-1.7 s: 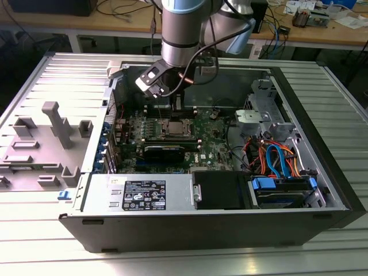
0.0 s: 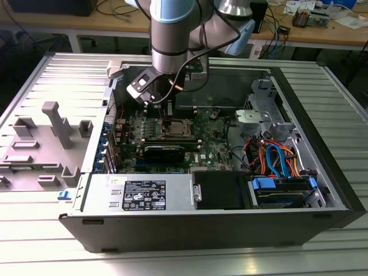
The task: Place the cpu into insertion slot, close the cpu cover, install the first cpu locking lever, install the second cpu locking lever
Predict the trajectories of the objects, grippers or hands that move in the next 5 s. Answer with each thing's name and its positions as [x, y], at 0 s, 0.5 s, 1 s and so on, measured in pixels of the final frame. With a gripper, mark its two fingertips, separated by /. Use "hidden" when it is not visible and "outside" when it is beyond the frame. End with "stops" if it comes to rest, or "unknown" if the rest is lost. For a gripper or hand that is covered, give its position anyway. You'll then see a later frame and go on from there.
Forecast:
gripper: [167, 124]/[167, 124] [166, 126]/[166, 125] [166, 126]/[166, 126] [166, 126]/[166, 126] [166, 125]/[166, 125] [170, 125]/[170, 125] [174, 124]/[174, 124] stops

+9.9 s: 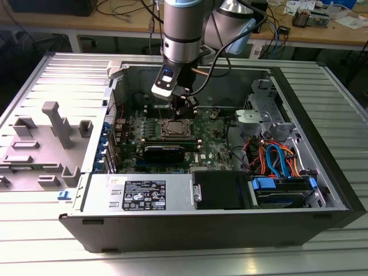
gripper: [177, 118]/[177, 118] [177, 118]/[177, 118] [177, 119]/[177, 118] [177, 117]/[177, 117] [177, 116]/[177, 115] [177, 116]/[177, 115] [173, 116]/[173, 116] [167, 116]/[167, 115] [167, 114]/[166, 114] stops

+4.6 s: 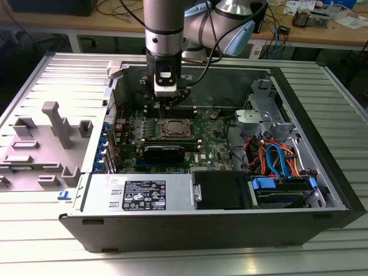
gripper: [165, 114]/[165, 114] [164, 114]/[164, 114] [164, 115]/[164, 115] [161, 114]/[161, 114] [159, 114]/[159, 114] [159, 114]/[159, 114] [154, 114]/[154, 114] [154, 108]/[153, 108] [152, 106]/[151, 106] stops

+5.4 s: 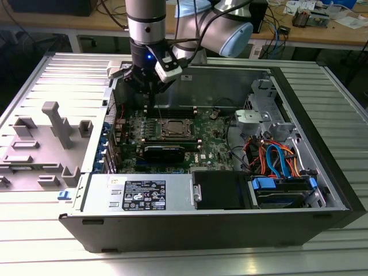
thin metal cpu locking lever: [159, 111] [160, 111] [161, 110] [164, 111] [169, 112] stops
gripper: [152, 104]/[152, 104] [154, 104]/[154, 104] [157, 104]/[157, 104] [161, 104]/[161, 104] [164, 104]/[164, 104] [165, 106]/[164, 106] [165, 106]/[164, 106] [166, 107]/[166, 107] stops

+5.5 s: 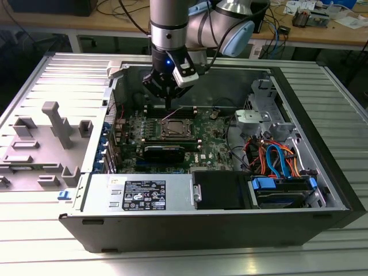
gripper: [168, 108]/[168, 108] [169, 108]/[169, 108] [170, 108]/[170, 108] [170, 109]/[170, 109] [171, 109]/[171, 109] [174, 110]/[173, 110] [176, 111]/[176, 111] [177, 112]/[177, 112] [178, 112]/[178, 112] [180, 114]/[179, 114] [180, 116]/[180, 116]

